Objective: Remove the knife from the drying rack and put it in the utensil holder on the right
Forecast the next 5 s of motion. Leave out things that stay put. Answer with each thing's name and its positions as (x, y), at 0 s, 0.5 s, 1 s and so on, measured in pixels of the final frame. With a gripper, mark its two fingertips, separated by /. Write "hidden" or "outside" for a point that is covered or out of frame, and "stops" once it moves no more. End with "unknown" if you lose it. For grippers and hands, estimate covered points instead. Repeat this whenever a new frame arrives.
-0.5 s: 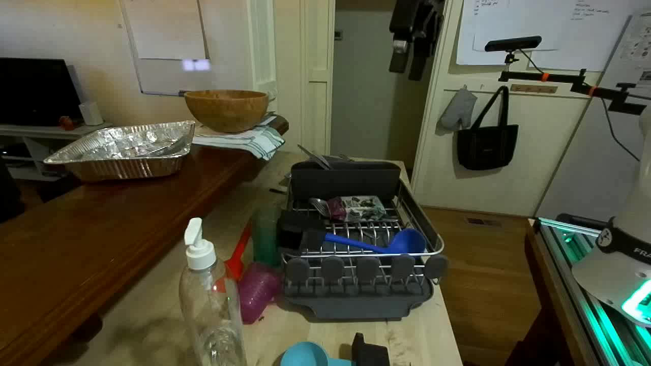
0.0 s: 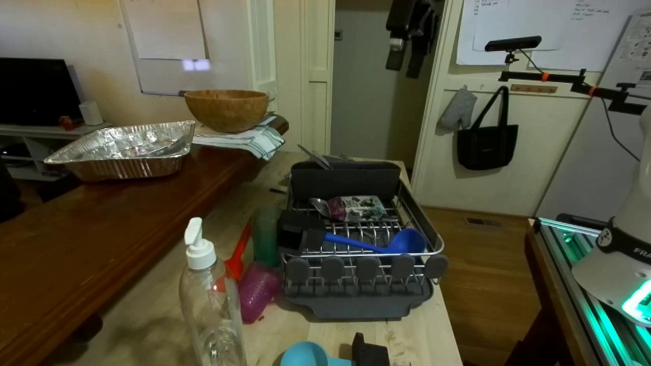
gripper: (411, 78)/(394, 72) (385, 76)/(360, 69) (368, 87)/(345, 91) (361, 107)/(338, 116) (360, 112)/(337, 124) (339, 139)/(317, 156) (323, 139)/(298, 155) (317, 137)/(292, 153) (324, 134)/(300, 151) (333, 131)/(312, 147) (329, 135)/(320, 142)

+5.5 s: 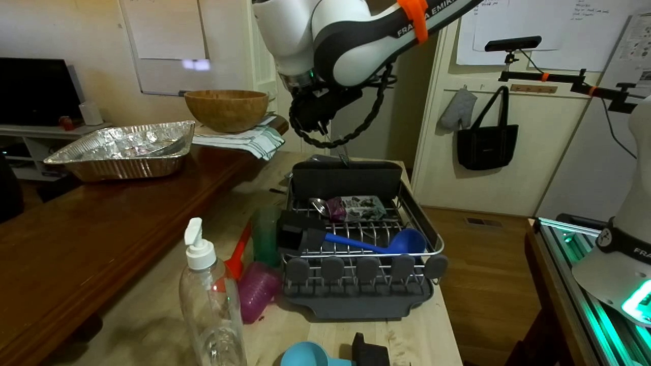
metal knife: (343, 160) (328, 138) (317, 112) (324, 92) (342, 100) (345, 107) (356, 123) (359, 130) (361, 137) (364, 144) (365, 147)
gripper: (324, 130)/(322, 131) (315, 109)/(313, 110) (303, 67)/(301, 68) (323, 45)/(320, 45) (340, 69)/(337, 69) (342, 72)/(340, 72) (349, 94)/(347, 94) (351, 106)/(350, 107) (351, 107)/(350, 108) (356, 121)/(354, 121) (355, 121)/(354, 122)

